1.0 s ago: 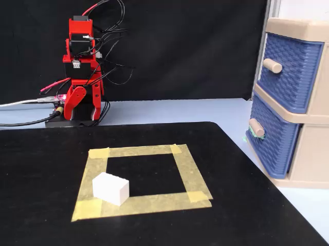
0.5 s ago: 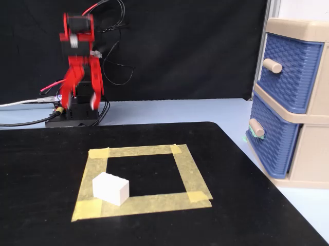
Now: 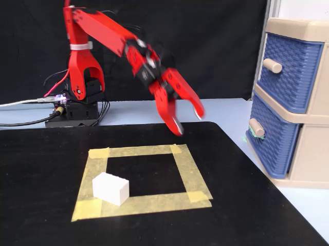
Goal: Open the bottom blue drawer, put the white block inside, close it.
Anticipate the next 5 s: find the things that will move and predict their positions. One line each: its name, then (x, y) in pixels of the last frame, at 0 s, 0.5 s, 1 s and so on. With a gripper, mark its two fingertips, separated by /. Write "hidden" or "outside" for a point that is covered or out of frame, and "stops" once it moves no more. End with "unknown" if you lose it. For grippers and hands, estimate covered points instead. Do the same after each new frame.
white block: (111, 189) (111, 189) (111, 189) (111, 189) (111, 189) (111, 189) (111, 189) (138, 157) (172, 117) (207, 77) hidden
blue drawer with green-marked handle: (305, 134) (305, 134) (288, 133) (260, 132) (249, 132) stops
red robot gripper: (180, 134)/(200, 118) (228, 141)/(241, 117) (231, 141)/(240, 118) (205, 136)/(212, 120) (167, 139)/(187, 123) (121, 138)/(143, 132) (102, 174)/(127, 167) (128, 156)/(152, 147) (163, 122)/(185, 112) (198, 88)/(218, 78) (169, 95)/(194, 91)

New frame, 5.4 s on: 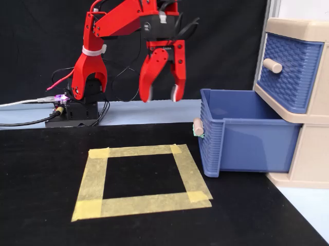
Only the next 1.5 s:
blue drawer with green-marked handle: (249, 132) (305, 134) (308, 134) (308, 134)
red robot gripper: (146, 101)/(175, 101) (233, 127)/(261, 114) (172, 80)/(202, 71) (75, 111)/(103, 110)

